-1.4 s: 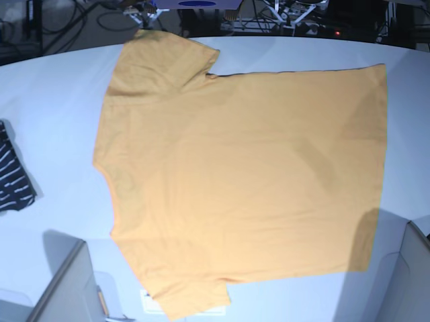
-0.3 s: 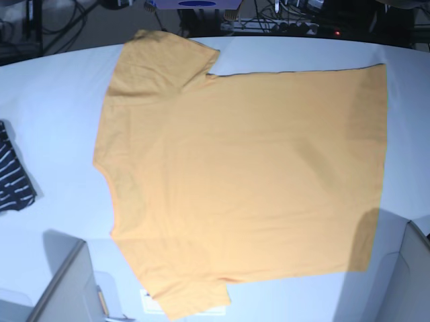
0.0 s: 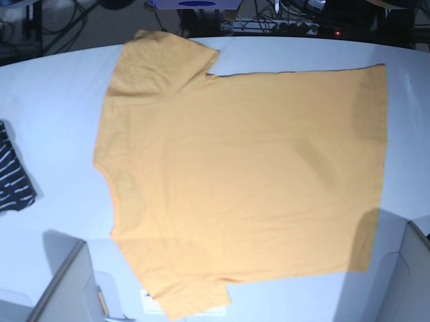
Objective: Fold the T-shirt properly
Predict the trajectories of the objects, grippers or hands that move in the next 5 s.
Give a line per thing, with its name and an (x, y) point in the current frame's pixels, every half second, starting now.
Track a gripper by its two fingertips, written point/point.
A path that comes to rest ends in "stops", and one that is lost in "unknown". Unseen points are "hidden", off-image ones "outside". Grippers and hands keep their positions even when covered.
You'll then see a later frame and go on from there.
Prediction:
orange T-shirt: (235, 172) (235, 172) (235, 172) (235, 172) (235, 172) (235, 172) (235, 172) (235, 171) (235, 166) (234, 162) (233, 177)
robot's left gripper: outside (355, 17)/(355, 17) (372, 54)/(371, 54) (396, 90)/(371, 93) (407, 69)/(385, 75) (401, 54)/(382, 63) (392, 58)/(378, 70) (378, 76)/(364, 86) (367, 80)/(367, 80) (372, 74)/(372, 74) (381, 107)/(381, 107)
robot's right gripper: outside (68, 29)/(67, 29) (74, 82)/(71, 79) (79, 99)/(71, 85) (111, 86)/(101, 75) (131, 80)/(124, 74) (129, 77)/(129, 77) (129, 77)/(129, 77) (128, 77)/(128, 76) (116, 74)/(116, 74) (111, 113)/(111, 113)

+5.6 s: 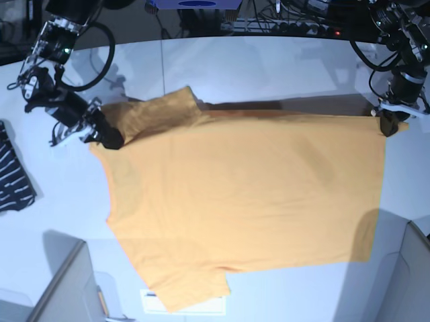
robot's left gripper: (385, 133)/(385, 133) (372, 147)/(372, 147) (363, 159)/(362, 159) (361, 158)/(361, 158) (379, 172)/(356, 182) (400, 127)/(378, 140) (388, 104)/(370, 118) (384, 119)/(371, 136) (373, 123)/(373, 124) stops
robot's right gripper: (115, 149)/(115, 149) (120, 177)/(120, 177) (122, 182)/(122, 182) (132, 184)/(132, 183) (123, 184)/(117, 175) (90, 153)/(84, 141) (107, 137)/(100, 119) (102, 146)/(95, 127) (102, 143)/(98, 133) (98, 144)/(95, 133) (95, 141)/(95, 140)

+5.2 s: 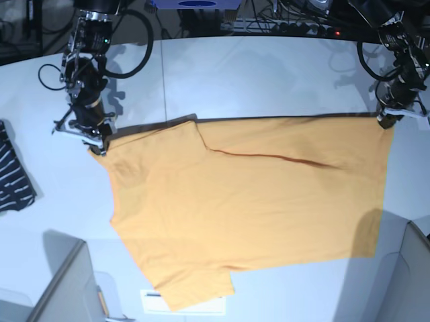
orange T-shirt: (241, 197) (258, 212) (260, 210) (261, 178) (265, 172) (264, 158) (261, 138) (258, 127) (258, 117) (257, 111) (257, 109)
robot's left gripper: (383, 126)/(382, 127) (417, 150)/(417, 151) (415, 151)/(415, 151) (407, 97)/(407, 98) (421, 128)/(421, 128) (414, 75)/(414, 76) (414, 69)/(414, 69) (407, 54)/(407, 55) (406, 38)/(406, 38) (406, 33)/(405, 34) (406, 29)/(405, 29)
robot's right gripper: (95, 152)/(94, 152) (93, 187)/(93, 187) (97, 190)/(97, 190) (102, 127)/(102, 126) (101, 168)/(101, 168) (100, 106)/(100, 105) (103, 75)/(102, 75) (103, 60)/(103, 60) (103, 48)/(103, 48) (104, 40)/(103, 39) (102, 40)/(102, 39)

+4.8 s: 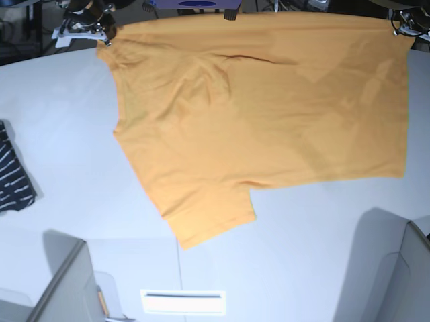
robot's left gripper: (406, 30)/(405, 31) (406, 29)/(405, 29) (416, 23)/(396, 35) outside (409, 103)/(409, 103) (407, 121)/(407, 121) (409, 114)/(409, 114) (409, 114)/(409, 114) (409, 114)/(409, 114) (429, 149)/(405, 160) (426, 159)/(399, 172)
robot's right gripper: (104, 39)/(103, 39) (102, 40)/(102, 40) (91, 47)/(86, 34) (69, 101)/(63, 88) (99, 178)/(92, 166) (123, 212)/(115, 201) (152, 212)/(140, 206) (166, 211)/(153, 206) (166, 208)/(157, 206) (160, 205)/(160, 205) (160, 206)/(159, 206)

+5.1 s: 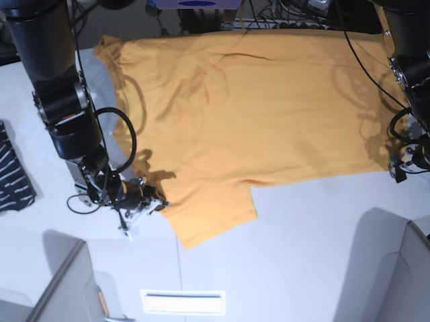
orange T-shirt: (256, 115) (256, 115) (255, 116) (255, 116) (255, 127) (258, 143) (254, 142) (251, 135) (250, 128) (250, 121) (250, 111)
robot's left gripper: (419, 161)/(393, 173) (412, 163)/(386, 176) (408, 164)/(392, 173) (399, 169)/(398, 170) (404, 201)/(403, 201) (410, 223)/(409, 223) (407, 189)/(406, 189) (405, 187)/(405, 187) (412, 177)/(412, 177) (408, 172)/(407, 172) (404, 155)/(403, 155)
robot's right gripper: (160, 206)/(159, 206) (160, 206)/(160, 206) (156, 206)/(156, 206) (157, 206)/(157, 206) (150, 236)/(150, 236) (143, 248)/(142, 248) (146, 234)/(145, 234) (139, 222)/(138, 222) (125, 206)/(125, 206) (113, 197)/(113, 197) (109, 167)/(109, 167)

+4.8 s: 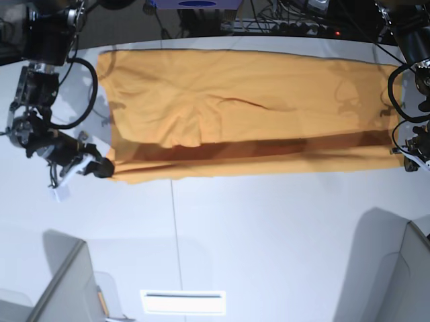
orange T-shirt: (251, 113) (249, 108) (249, 106) (248, 103) (248, 102) (247, 101) (246, 110) (244, 132) (243, 141) stops
navy striped garment: hidden hidden hidden hidden (7, 227) (7, 237) (6, 248) stops
robot's left gripper: (407, 167)/(406, 167) (408, 142)/(407, 142) (401, 130)/(400, 130) (400, 119)/(399, 119) (400, 116)/(399, 116) (418, 130)/(403, 132) (392, 117)/(392, 117) (381, 146)/(381, 146) (389, 165)/(389, 165) (407, 144)/(401, 144) (399, 133)/(373, 139)
robot's right gripper: (108, 179)/(108, 179) (111, 145)/(110, 145) (116, 125)/(116, 125) (114, 117)/(114, 117) (115, 111)/(107, 109) (122, 120)/(112, 120) (127, 110)/(127, 110) (121, 143)/(121, 143) (117, 173)/(117, 173) (131, 155)/(130, 155) (131, 145)/(130, 145)

